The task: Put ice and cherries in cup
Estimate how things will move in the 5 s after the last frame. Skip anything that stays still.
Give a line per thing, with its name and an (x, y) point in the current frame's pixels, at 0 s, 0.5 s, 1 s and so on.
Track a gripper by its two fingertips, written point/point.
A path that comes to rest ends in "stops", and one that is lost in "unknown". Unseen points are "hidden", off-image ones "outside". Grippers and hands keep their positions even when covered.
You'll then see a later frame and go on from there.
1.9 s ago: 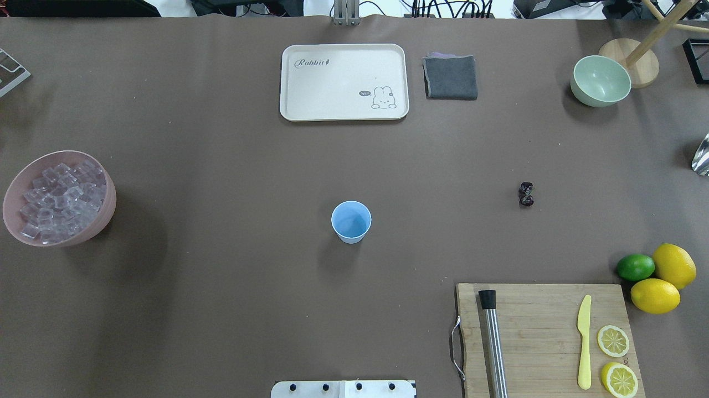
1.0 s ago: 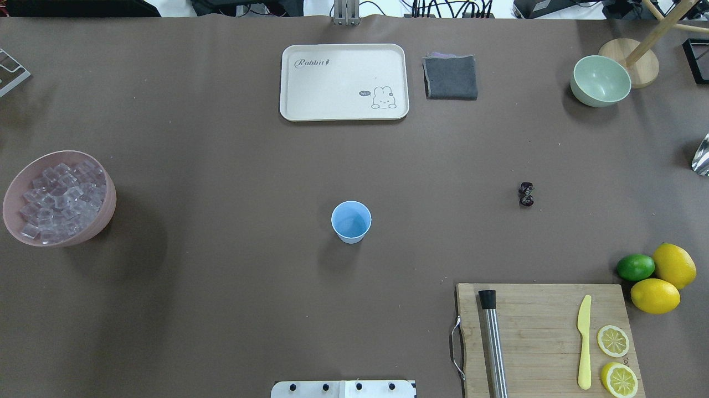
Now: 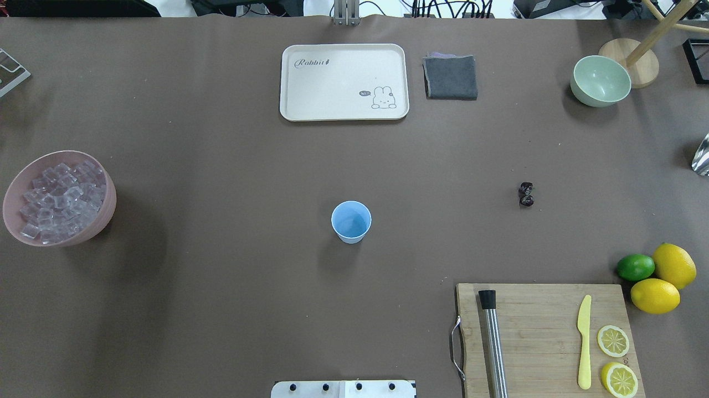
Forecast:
robot's left gripper: outside outside outside outside outside outside (17, 169)/(53, 185) (51, 179)/(82, 194) (60, 183)/(83, 195) (62, 186)/(85, 197) (64, 191)/(87, 202)

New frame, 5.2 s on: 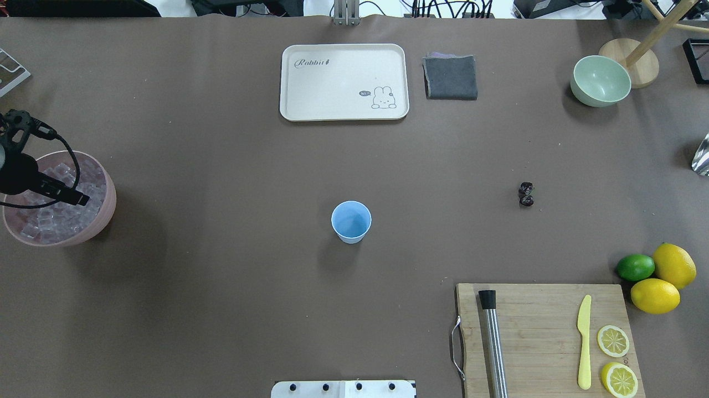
clear ice cube: (84, 201) (84, 200) (77, 193) (72, 174) (128, 143) (236, 153) (314, 190) (352, 217) (353, 226) (347, 226) (346, 227)
robot's left gripper: (64, 191)/(87, 202) (73, 195)/(83, 200) (74, 193)/(84, 198) (54, 172)/(64, 177) (111, 130)/(122, 132) (234, 152)/(246, 152) (318, 192)/(331, 192) (341, 224)/(354, 224) (342, 226)/(357, 227) (317, 211)/(358, 212) (208, 181)/(249, 186)

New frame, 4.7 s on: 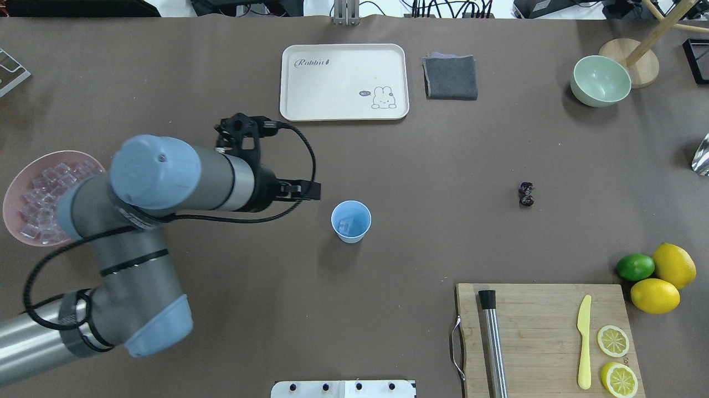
robot's left gripper: (277, 195)/(319, 196) (141, 176)/(183, 185) (41, 183)/(80, 199) (7, 193)/(50, 195) (1, 189)/(44, 173) (3, 191)/(43, 166) (15, 211)/(54, 183) (32, 222)/(72, 194) (46, 217)/(86, 190) (52, 216)/(92, 189) (52, 224)/(93, 198)

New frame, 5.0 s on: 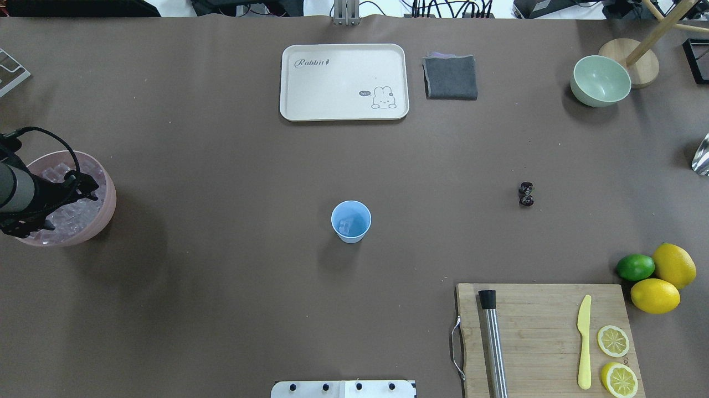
clear ice cube: (92, 193) (98, 201) (101, 204) (102, 208) (100, 210) (91, 204) (78, 186) (189, 179) (300, 184) (340, 208) (370, 226)
robot's left gripper: (53, 225)/(93, 198) (54, 234)/(95, 208) (59, 239)/(101, 213) (65, 239)/(103, 216) (78, 233)/(98, 221) (72, 227)/(92, 215) (50, 198)/(73, 187) (147, 160)/(169, 154) (283, 186)/(305, 185) (329, 209)/(351, 210) (338, 218)/(360, 219)

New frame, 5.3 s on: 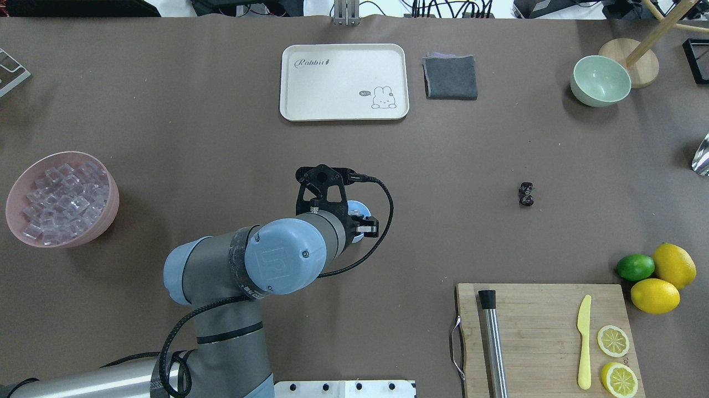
clear ice cube: (371, 227) hidden (345, 223) stops
dark cherries: (526, 195) (526, 195) (526, 195) (526, 195) (526, 195) (526, 195) (526, 195) (526, 195) (524, 192) (512, 179) (501, 165)
robot's left gripper: (339, 216)/(365, 217) (328, 208)/(374, 210) (294, 166)/(339, 169) (244, 94)/(292, 97) (185, 58)/(234, 61) (93, 32)/(144, 46) (46, 34)/(98, 50) (39, 33)/(91, 48) (37, 31)/(89, 46) (33, 28)/(85, 42) (21, 24)/(73, 37)
robot's right gripper: outside outside outside (659, 126)/(699, 124) (587, 139)/(624, 130) (543, 164)/(580, 157) (515, 182)/(553, 176) (509, 190)/(546, 184) (512, 194)/(537, 192) (523, 194)/(524, 194) (510, 172)/(511, 172)

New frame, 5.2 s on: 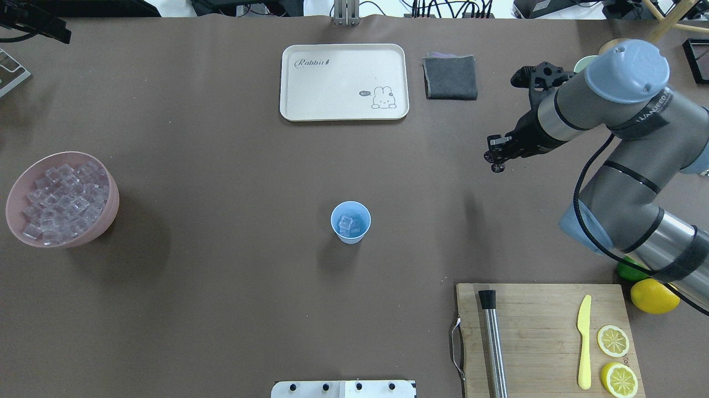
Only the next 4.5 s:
dark cherries: (497, 161) (435, 166) (383, 177) (350, 203) (355, 210) (357, 220) (357, 227) stops
robot's left gripper: (12, 23)/(64, 37) outside outside outside outside outside outside outside outside outside
robot's right gripper: (493, 161)/(494, 161) (407, 159)/(408, 159) (347, 187)/(348, 187) (339, 202)/(341, 202) (347, 211)/(350, 211) (337, 218)/(368, 215) (427, 151)/(476, 148) (620, 103)/(668, 94) outside outside

